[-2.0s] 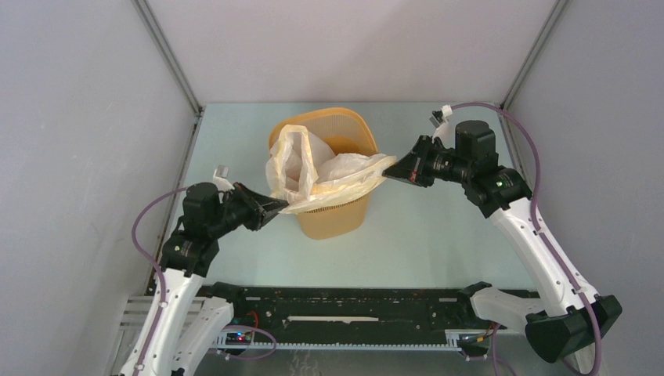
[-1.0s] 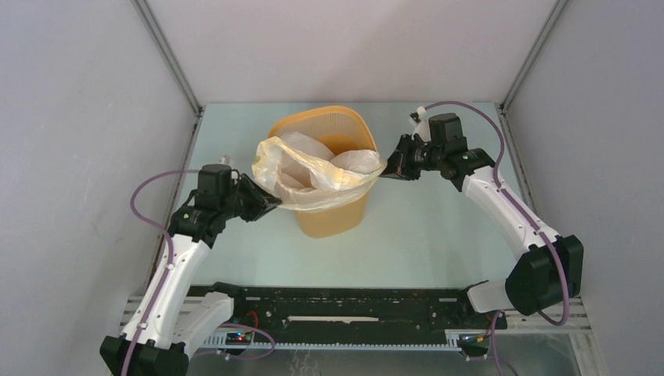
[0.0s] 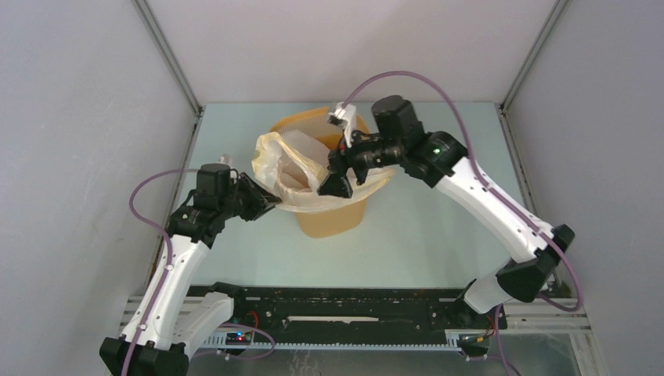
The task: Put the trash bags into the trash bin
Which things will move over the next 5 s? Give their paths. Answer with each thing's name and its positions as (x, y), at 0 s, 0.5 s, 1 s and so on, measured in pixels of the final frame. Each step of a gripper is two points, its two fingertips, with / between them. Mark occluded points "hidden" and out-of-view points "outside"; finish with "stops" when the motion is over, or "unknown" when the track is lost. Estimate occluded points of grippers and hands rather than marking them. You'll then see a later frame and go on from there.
translucent white trash bag: (316, 175) (316, 175) (323, 171) (327, 166) (327, 165) (327, 166) (329, 158) (327, 154) stops
robot's left gripper: (275, 203)/(279, 199) (276, 203)/(279, 199) (276, 203)/(281, 198) (247, 198)/(270, 186) (250, 159)/(272, 153) (259, 150)/(268, 147) (263, 142)/(265, 141) (259, 132)/(263, 130) (259, 129)/(266, 124) stops
robot's right gripper: (318, 192)/(328, 170) (324, 177)/(333, 165) (346, 136)/(347, 135) (339, 129)/(339, 129) (338, 134)/(344, 132) (353, 130)/(353, 130) (361, 114)/(361, 114) (357, 108)/(357, 108) (365, 98)/(365, 98) (366, 93)/(370, 104) (361, 103)/(364, 109)

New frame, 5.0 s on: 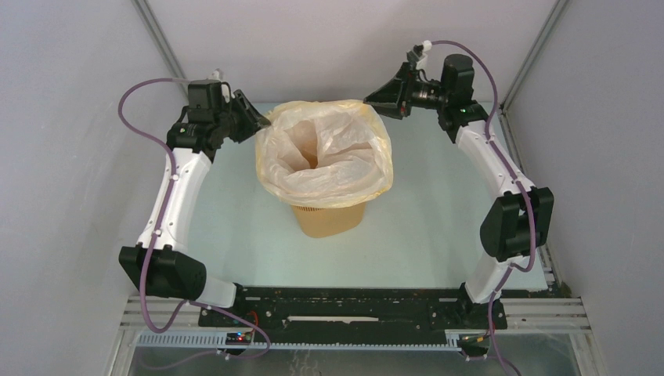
robot's left gripper: (259, 128)/(268, 122) (246, 128)/(263, 115) (261, 112)/(262, 111) (269, 121)/(269, 121) (274, 154)/(275, 153) (248, 159)/(264, 141) (264, 193)/(274, 172) (266, 197)/(271, 174) (254, 205)/(262, 184) (269, 203)/(271, 191) (275, 201)/(275, 200)
robot's right gripper: (365, 100)/(368, 107) (359, 106)/(359, 106) (359, 100)/(359, 100) (361, 103)/(361, 103) (363, 126)/(363, 126) (393, 120)/(405, 132) (398, 161)/(406, 173) (384, 168)/(387, 179) (378, 157)/(379, 166) (376, 161)/(376, 161) (376, 171)/(376, 171)

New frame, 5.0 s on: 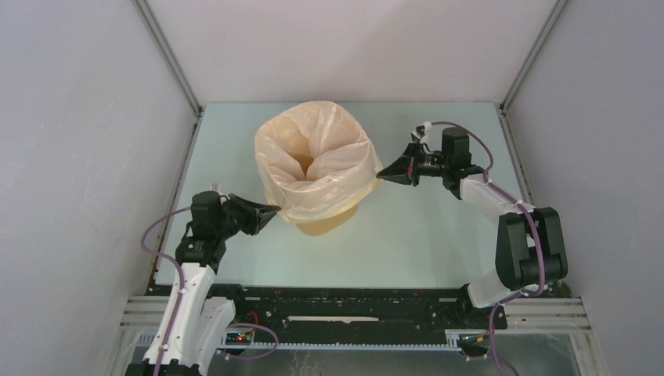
translucent white trash bag: (316, 163) (313, 167) (313, 167) (315, 167) (317, 166) (360, 187) (384, 200) (384, 194) stops
orange plastic trash bin: (315, 166) (315, 166) (315, 166) (316, 166) (318, 166) (360, 187) (384, 200) (384, 194) stops
robot's left gripper: (278, 208)/(278, 208) (284, 220)/(284, 220) (275, 222)/(282, 212) (236, 209)/(251, 189) (250, 166)/(261, 147) (312, 185)/(324, 171) (326, 196)/(341, 184) (314, 208)/(334, 195) (309, 205)/(330, 192) stops
robot's right gripper: (377, 176)/(377, 176) (367, 190)/(367, 190) (373, 188)/(379, 195) (374, 207)/(387, 210) (380, 230)/(394, 229) (382, 189)/(399, 184) (380, 195)/(399, 188) (357, 159)/(378, 153) (370, 186)/(395, 176) (375, 209)/(393, 203) (361, 183)/(387, 175)

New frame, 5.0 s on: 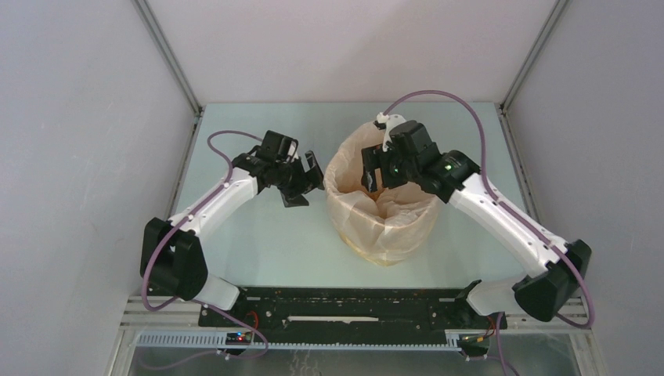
translucent white trash bag: (384, 191) (383, 188) (380, 177) stops
orange plastic trash bin: (384, 191) (383, 188) (380, 179) (380, 179) (381, 180) (381, 180) (382, 173) stops
robot's right gripper: (363, 182)/(388, 174) (358, 205)/(383, 197) (344, 193)/(368, 185) (351, 193)/(377, 185) (346, 210)/(370, 203) (352, 181)/(378, 173) (348, 185)/(373, 176) (362, 185)/(388, 176) (355, 206)/(379, 197) (358, 178)/(385, 169) (383, 164)/(415, 157)

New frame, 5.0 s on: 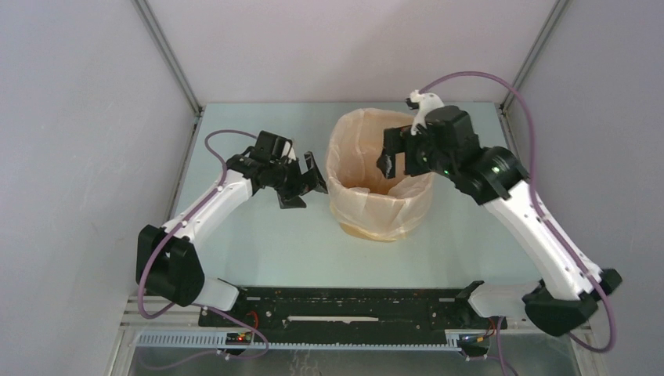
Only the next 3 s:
translucent white trash bag: (381, 172) (386, 170) (392, 166) (400, 136) (378, 103) stops
orange plastic trash bin: (381, 173) (386, 171) (391, 168) (399, 141) (378, 109) stops
robot's left gripper: (307, 205)/(330, 192) (297, 201)/(319, 187) (326, 219)/(345, 202) (344, 194)/(362, 175) (305, 186)/(325, 169) (266, 185)/(291, 169) (244, 153)/(265, 138)
robot's right gripper: (379, 163)/(410, 155) (444, 204)/(476, 200) (415, 238)/(443, 240) (403, 198)/(422, 211) (388, 154)/(401, 171) (406, 161)/(426, 177) (458, 204)/(484, 213)

